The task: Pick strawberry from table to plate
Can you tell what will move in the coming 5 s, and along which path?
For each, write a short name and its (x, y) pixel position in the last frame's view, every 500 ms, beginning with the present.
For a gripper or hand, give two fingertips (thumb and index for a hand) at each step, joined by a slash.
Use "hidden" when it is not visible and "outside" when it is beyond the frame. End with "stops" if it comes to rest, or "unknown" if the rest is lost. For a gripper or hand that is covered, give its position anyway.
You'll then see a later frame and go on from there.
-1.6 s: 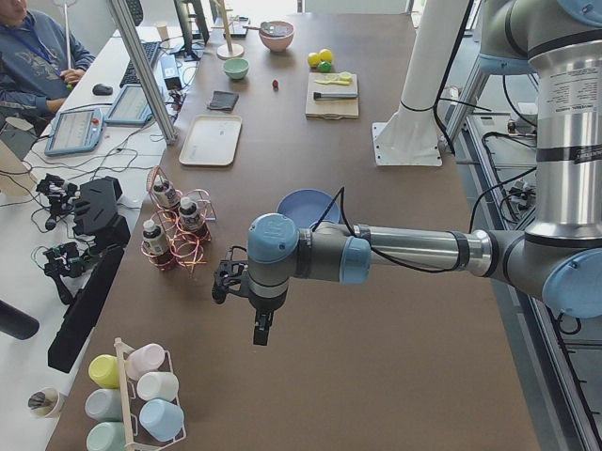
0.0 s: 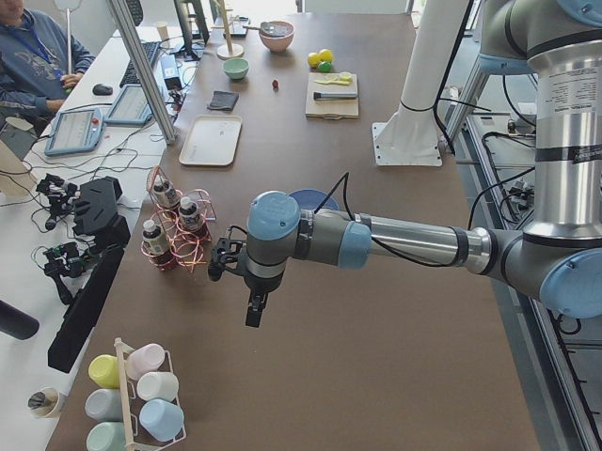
blue plate: (309, 211) (309, 211) (309, 211) (309, 211) (309, 211) (309, 211) (309, 211) (309, 211) (310, 210) (306, 200) (298, 181)
hand on the left: (66, 101)/(69, 104) (65, 98)/(69, 102) (65, 96)/(69, 100) (57, 83)/(61, 85) (39, 57)/(44, 55) (21, 31)/(27, 25) (9, 13)/(16, 5) (9, 14)/(16, 6) (9, 15)/(17, 7) (7, 17)/(13, 10) (3, 21)/(6, 15)
robot's left gripper: (253, 322)/(262, 287) (243, 311)/(256, 278) (232, 305)/(248, 273) (224, 280)/(244, 251) (239, 260)/(253, 234) (266, 252)/(275, 228) (284, 249)/(291, 226) (293, 248)/(299, 228) (297, 244)/(302, 231) (301, 235)/(301, 234) (287, 208)/(287, 207)
robot's right gripper: (296, 8)/(294, 0) (296, 8)/(294, 0) (295, 6)/outside (288, 1)/outside (285, 13)/(284, 4) (283, 24)/(283, 16) stops

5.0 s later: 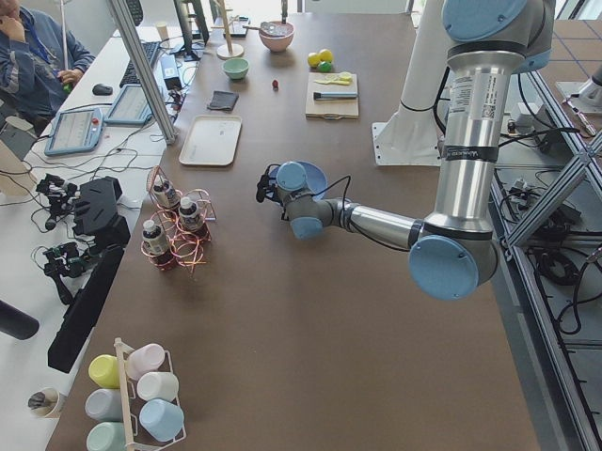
blue plate: (298, 181) (293, 168) (289, 155) (284, 143) stops
hand on the left: (3, 22)/(6, 15) (3, 19)/(4, 11) (2, 16)/(3, 7) (2, 13)/(2, 3) (2, 13)/(2, 4) outside outside outside outside outside outside
robot's left gripper: (288, 211)/(288, 210) (274, 175)/(274, 174) (274, 161)/(274, 160) (276, 161)/(276, 160) (277, 160)/(278, 156) (260, 181)/(266, 162) (239, 218)/(252, 198) (225, 283)/(247, 260) (240, 333)/(260, 303) (245, 340)/(264, 309) (244, 340)/(263, 309)
robot's right gripper: (282, 26)/(282, 17) (282, 26)/(282, 17) (283, 26)/(282, 18) (283, 27)/(282, 18) (283, 28)/(282, 19) (283, 30)/(282, 21) (283, 31)/(282, 23) (283, 32)/(282, 24) (283, 36)/(282, 27) (273, 61)/(274, 52) (266, 80)/(268, 71)

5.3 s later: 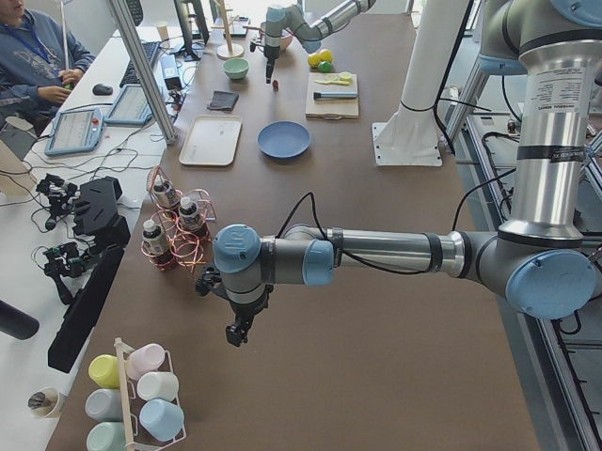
red strawberry: (276, 85) (276, 85) hidden hidden hidden hidden hidden hidden hidden (286, 140) (286, 140)
robot's right gripper: (267, 85)/(269, 75) (269, 88)/(271, 79) (271, 90)/(272, 81) (273, 89)/(274, 83) (268, 90)/(269, 87) (268, 110)/(271, 107) (281, 131)/(284, 128) (284, 139)/(287, 136) (284, 141)/(287, 137) (279, 140)/(287, 131) (262, 121)/(271, 112)

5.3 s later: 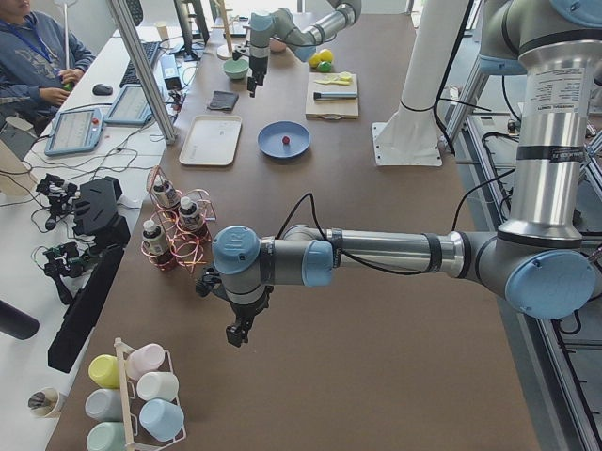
robot's right gripper: (252, 99)/(260, 89) (259, 46)/(260, 35) (276, 17)/(274, 6) (292, 10)/(290, 0) (297, 12)/(296, 3) stops

